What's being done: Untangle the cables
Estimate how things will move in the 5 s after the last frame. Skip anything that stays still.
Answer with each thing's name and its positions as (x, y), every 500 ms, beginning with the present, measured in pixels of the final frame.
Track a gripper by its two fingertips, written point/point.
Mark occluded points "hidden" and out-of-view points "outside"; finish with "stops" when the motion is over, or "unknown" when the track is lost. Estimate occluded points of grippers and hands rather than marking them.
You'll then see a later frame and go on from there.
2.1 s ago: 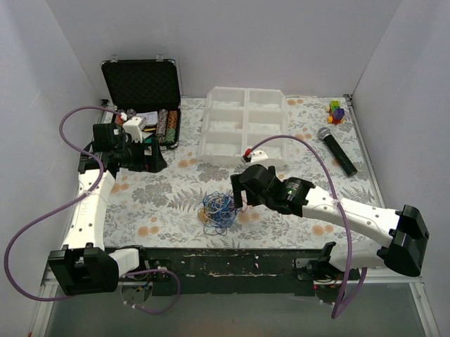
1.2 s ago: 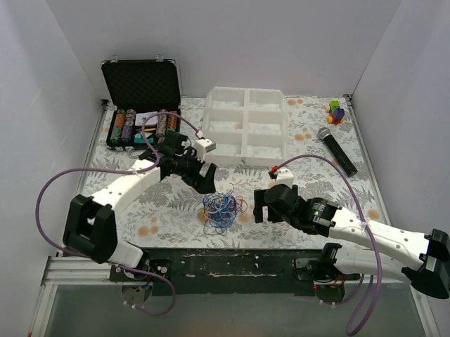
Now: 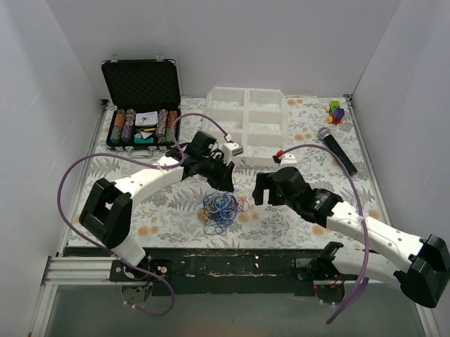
thin black cable: (221, 208) (221, 208) (221, 208) (221, 208) (221, 208) (222, 207) (226, 188) (224, 166) (214, 162) (216, 155) (205, 130)
robot's left gripper: (233, 190)/(234, 191) (230, 184)/(231, 185) (226, 187)/(227, 189) (209, 186)/(220, 198) (214, 184)/(229, 195) (224, 194)/(225, 195) (230, 165)/(231, 166) (223, 133)/(223, 135) (211, 139)/(211, 141) (210, 123)/(211, 124) (196, 87)/(197, 88)
robot's right gripper: (253, 194)/(276, 191) (235, 199)/(254, 191) (223, 192)/(241, 182) (232, 197)/(250, 190) (237, 203)/(256, 197) (239, 206)/(258, 200) (239, 207)/(258, 202) (239, 210)/(259, 203) (228, 189)/(245, 178) (217, 196)/(233, 186) (212, 207)/(228, 198)

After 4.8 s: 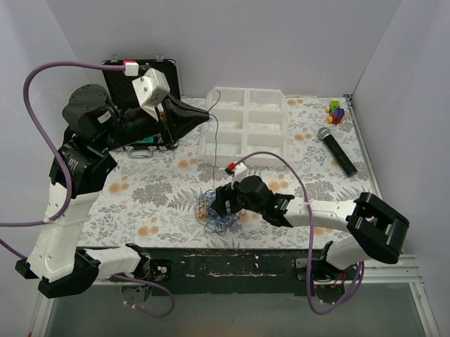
thin black cable: (215, 145) (184, 99) (140, 111) (150, 109) (169, 110) (167, 106) (170, 105) (173, 105) (173, 105) (172, 104) (174, 113)
tangle of multicoloured cables: (219, 212) (225, 211) (228, 211) (232, 212) stops
robot's left gripper: (208, 112)/(209, 114) (123, 11)/(126, 13) outside outside (134, 5)/(137, 7) (129, 8)/(133, 9) (141, 30)/(144, 31) (143, 31)/(146, 32) (144, 32)/(147, 33) (145, 33)/(148, 34) (155, 44)/(158, 46)
robot's right gripper: (211, 204)/(227, 195) (223, 217)/(239, 210) (224, 217)/(242, 210) (229, 218)/(247, 210) (223, 202)/(241, 188) (208, 186)/(227, 171) (203, 182)/(222, 167) (206, 181)/(225, 168) (211, 186)/(229, 172) (214, 184)/(233, 171) (221, 186)/(241, 173)

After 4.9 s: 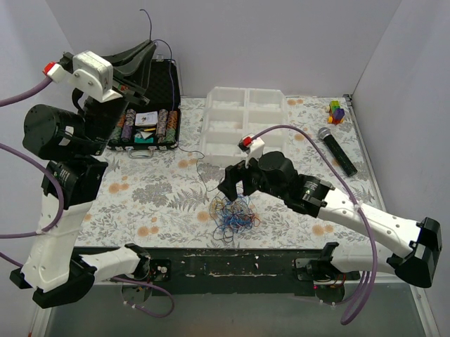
thin black cable: (174, 109) (179, 137) (184, 140) (184, 140) (188, 140) (193, 139) (191, 135) (185, 129) (181, 124) stops
robot's left gripper: (152, 40)/(154, 42) (166, 55)/(168, 57) (175, 68)/(177, 69) (176, 69)/(178, 70) (179, 72)/(181, 73) (190, 76)/(192, 78) (188, 76)/(190, 78) (177, 59)/(179, 60) (171, 49)/(174, 50) (171, 47)/(173, 49) (164, 43)/(167, 44)
robot's right gripper: (219, 186)/(238, 173) (237, 175)/(262, 166) (255, 179)/(281, 171) (261, 178)/(286, 174) (250, 171)/(271, 167) (241, 164)/(258, 158) (240, 153)/(242, 152) (237, 189)/(251, 173) (232, 198)/(245, 184) (238, 184)/(238, 184) (223, 199)/(236, 184)

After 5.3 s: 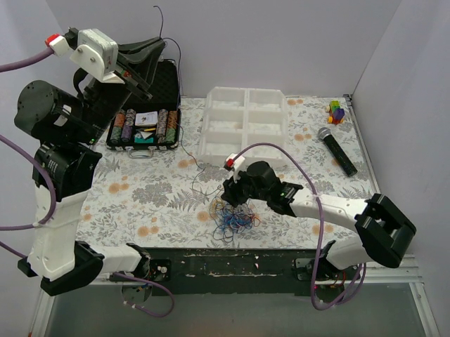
thin black cable: (180, 121) (190, 153) (206, 175) (206, 178) (202, 163) (196, 124) (197, 98) (206, 89) (219, 86) (229, 91) (224, 114)
robot's left gripper: (161, 38)/(164, 40) (181, 89)/(182, 91) (214, 154)/(217, 161) (213, 167)/(218, 177) (193, 133)/(213, 157) (153, 107)/(185, 130) (150, 111)/(182, 134) (147, 115)/(180, 137) (148, 116)/(180, 138) stops
robot's right gripper: (221, 196)/(228, 188) (220, 181)/(220, 181) (221, 175)/(221, 175) (218, 163)/(218, 163) (213, 143)/(213, 143) (210, 77)/(210, 77) (221, 24)/(221, 24) (234, 18)/(234, 18) outside (263, 4)/(263, 4) (235, 85)/(235, 85)

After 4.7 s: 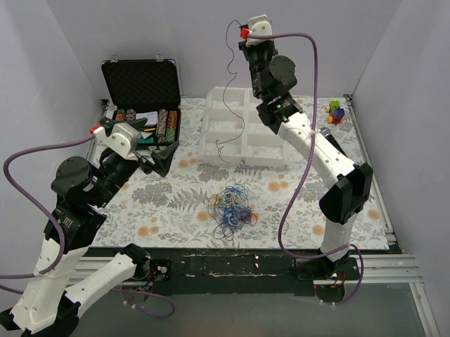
thin black cable: (231, 97) (219, 125) (214, 140) (209, 147) (207, 144) (210, 135) (211, 140) (209, 142) (214, 145) (217, 144) (219, 143)
robot's left gripper: (148, 118)/(179, 140) (148, 119)/(179, 141) (147, 121)/(179, 143) (143, 123)/(176, 144) (145, 124)/(177, 144) (144, 124)/(176, 144) (144, 123)/(176, 144) (145, 124)/(177, 145) (144, 123)/(176, 142) (133, 120)/(168, 137) (134, 121)/(169, 137)
robot's right gripper: (255, 23)/(255, 23) (232, 111)/(232, 111) (228, 135)/(228, 135) (209, 154)/(209, 154) (202, 155)/(202, 155) (223, 120)/(223, 120) (225, 139)/(226, 139) (226, 146)/(239, 142) (189, 132)/(206, 124) (198, 142)/(210, 134) (208, 142)/(208, 142)

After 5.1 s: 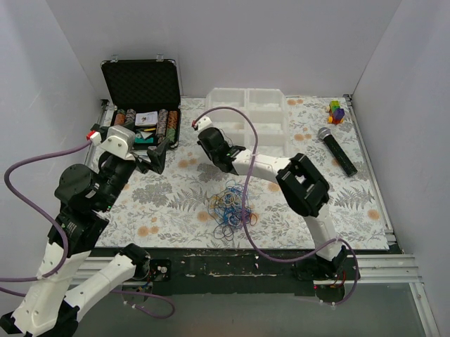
robot's left gripper: (135, 121)/(170, 137) (140, 118)/(174, 135) (139, 118)/(173, 135) (140, 119)/(174, 136) (140, 119)/(174, 136) (138, 120)/(172, 137) (139, 121)/(173, 138) (142, 120)/(176, 138) stops
robot's right gripper: (214, 145)/(214, 145) (222, 143)/(222, 143) (222, 143)/(226, 143) (221, 148)/(234, 148) (216, 129)/(232, 127) (209, 141)/(214, 140) (208, 148)/(210, 147) (213, 144)/(224, 142) (244, 150)/(259, 148) (256, 158)/(269, 155) (252, 174)/(262, 172)

